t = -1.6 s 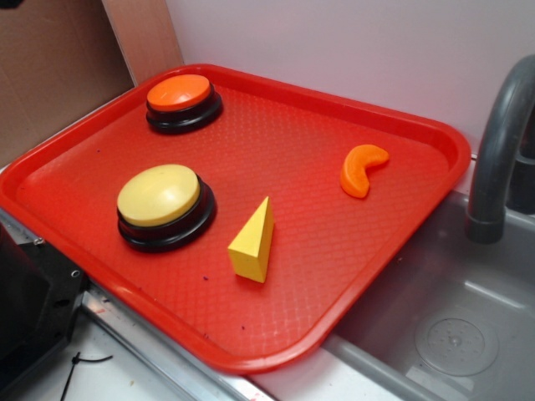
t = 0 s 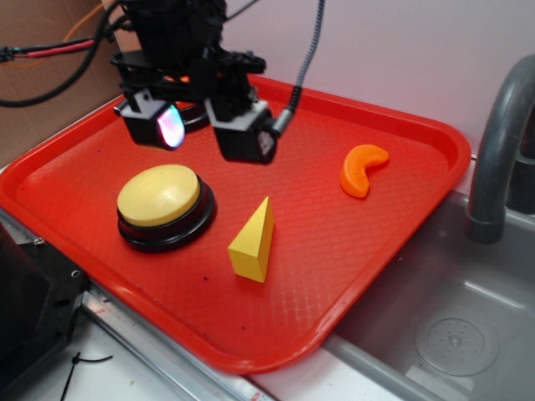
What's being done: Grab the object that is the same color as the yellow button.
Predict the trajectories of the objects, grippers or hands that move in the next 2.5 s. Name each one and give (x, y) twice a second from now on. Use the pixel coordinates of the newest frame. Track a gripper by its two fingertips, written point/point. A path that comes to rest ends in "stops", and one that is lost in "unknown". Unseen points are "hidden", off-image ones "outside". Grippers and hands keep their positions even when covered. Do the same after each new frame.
yellow wedge block: (253, 242) (253, 242) (257, 242) (256, 235) (216, 166) (160, 69)
robot's right gripper: (181, 148)/(252, 154) (223, 222)/(297, 218) (238, 265)/(311, 263) (253, 275)/(303, 274) (218, 187)/(259, 197) (136, 76)/(165, 81)

